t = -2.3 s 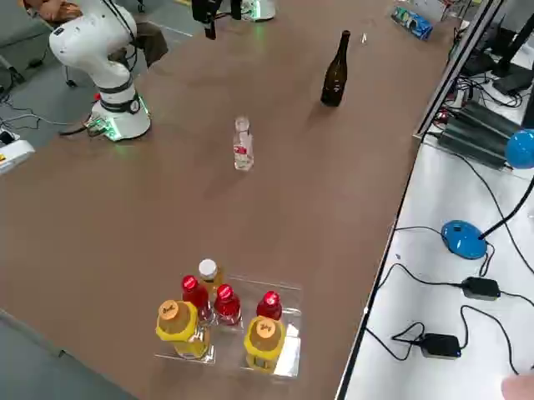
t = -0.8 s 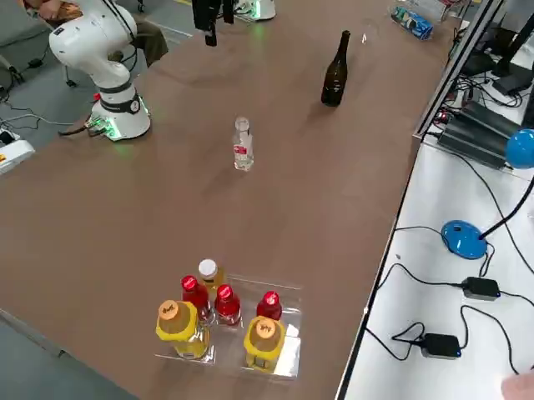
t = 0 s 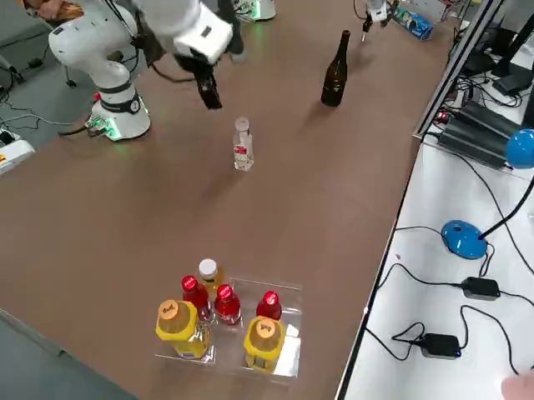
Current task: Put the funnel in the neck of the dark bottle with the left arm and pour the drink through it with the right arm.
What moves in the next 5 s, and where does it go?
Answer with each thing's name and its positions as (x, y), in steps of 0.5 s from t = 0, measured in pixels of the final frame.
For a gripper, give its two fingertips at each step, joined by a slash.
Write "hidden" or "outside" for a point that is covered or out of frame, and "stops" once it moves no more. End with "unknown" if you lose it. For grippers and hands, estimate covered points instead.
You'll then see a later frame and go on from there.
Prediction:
clear funnel: (365, 45) (366, 39) (368, 32) (370, 26) hidden hidden hidden hidden (355, 1) (354, 4) (354, 7)
left gripper: (216, 108)/(239, 60) (227, 131)/(234, 92) (238, 153)/(229, 124) (249, 176)/(224, 157) (249, 177)/(219, 161) (253, 173)/(221, 158) (256, 168)/(225, 154) (258, 163)/(228, 151) (261, 158)/(231, 147) stops
right gripper: (365, 32)/(383, 26) (366, 27)/(380, 23) (368, 23)/(378, 20) (370, 18)/(375, 17) outside outside outside outside outside outside (354, 8)/(358, 6)

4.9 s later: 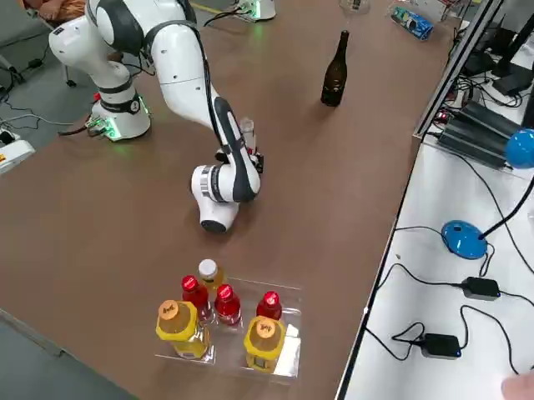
clear plastic bottle with red label: (246, 147) (246, 148) (246, 149) (245, 147) (244, 141) (249, 122) (255, 99) (263, 78) (278, 61) (292, 45) (295, 30)
left gripper: (260, 156)/(235, 148) (259, 157)/(235, 150) (258, 158)/(235, 151) (257, 158)/(235, 150) (256, 155)/(233, 146) (261, 134)/(239, 123) (269, 110)/(247, 95) (277, 87)/(256, 69) (288, 71)/(273, 52) (299, 55)/(290, 35) (299, 42)/(292, 19)
right gripper: (354, 7)/(358, 6) (354, 9)/(358, 7) (354, 11)/(359, 9) (355, 12)/(359, 10) outside outside outside (354, 2)/(369, 10) (349, 2)/(367, 12) (344, 3)/(366, 13) (332, 25)/(354, 32)

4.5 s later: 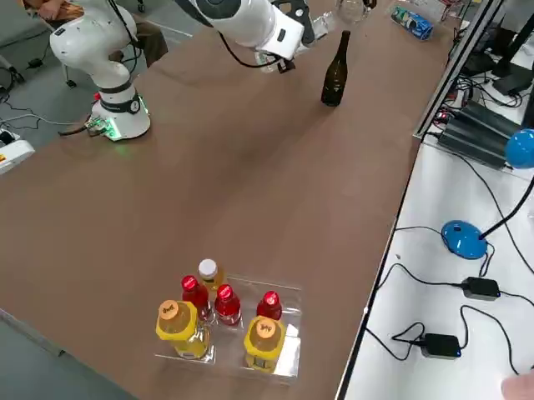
clear plastic bottle with red label: (292, 45) (295, 30) (296, 23) (297, 18) (297, 12) (297, 7) (297, 1) hidden hidden hidden hidden
left gripper: (299, 55)/(290, 35) (299, 42)/(292, 19) (298, 36)/(292, 12) (297, 32)/(291, 7) (298, 23)/(291, 5) (298, 13)/(292, 2) (299, 4)/(292, 0) outside outside outside outside
right gripper: (344, 3)/(366, 13) (332, 25)/(354, 32) (330, 25)/(352, 33) (331, 19)/(354, 29) (331, 20)/(353, 31) (331, 21)/(352, 32) (330, 23)/(350, 33) (334, 24)/(350, 32) (338, 26)/(350, 32) (341, 28)/(350, 31) (341, 28)/(350, 31)

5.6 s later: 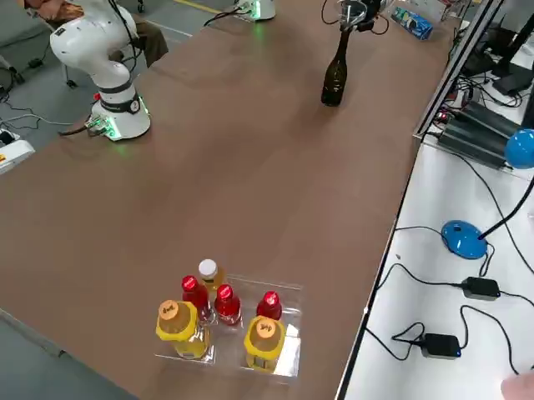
clear plastic bottle with red label: hidden hidden hidden hidden hidden hidden hidden hidden hidden (325, 14) (321, 44)
right gripper: (341, 28)/(350, 31) (342, 28)/(350, 31) (342, 28)/(350, 31) (342, 28)/(350, 31) (342, 28)/(350, 31) (342, 28)/(350, 31) (342, 28)/(350, 31) (340, 28)/(352, 33) (337, 28)/(354, 36) (338, 26)/(359, 35) (346, 19)/(367, 30)

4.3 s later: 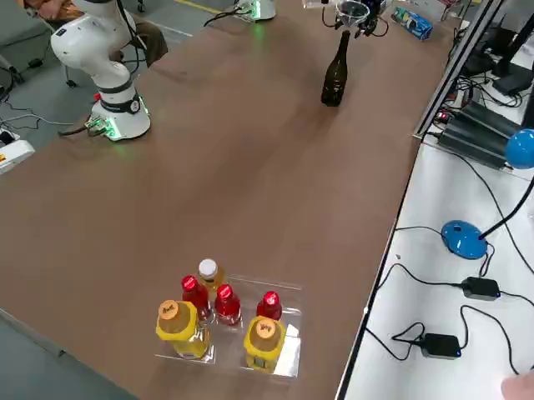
clear plastic bottle with red label: (327, 2) (323, 32) (318, 62) (303, 85) (285, 106) (271, 122) (262, 130) (253, 138) (251, 140) stops
left gripper: outside outside (323, 80)/(313, 57) (310, 98)/(297, 77) (293, 120)/(278, 101) (280, 137)/(262, 120) (272, 144)/(253, 130) (264, 152)/(244, 140) (263, 154)/(240, 140) (261, 156)/(236, 141) (259, 159)/(234, 141)
right gripper: (335, 28)/(355, 38) (343, 21)/(364, 32) (351, 15)/(372, 26) outside outside outside outside outside outside outside outside

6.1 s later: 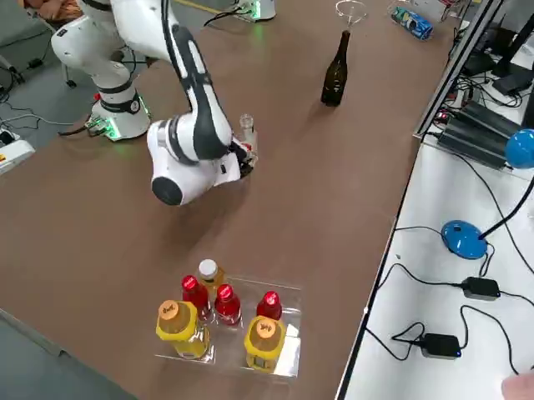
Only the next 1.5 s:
left gripper: (251, 168)/(231, 142) (242, 139)/(250, 106) (234, 106)/(262, 70) (229, 53)/(249, 28)

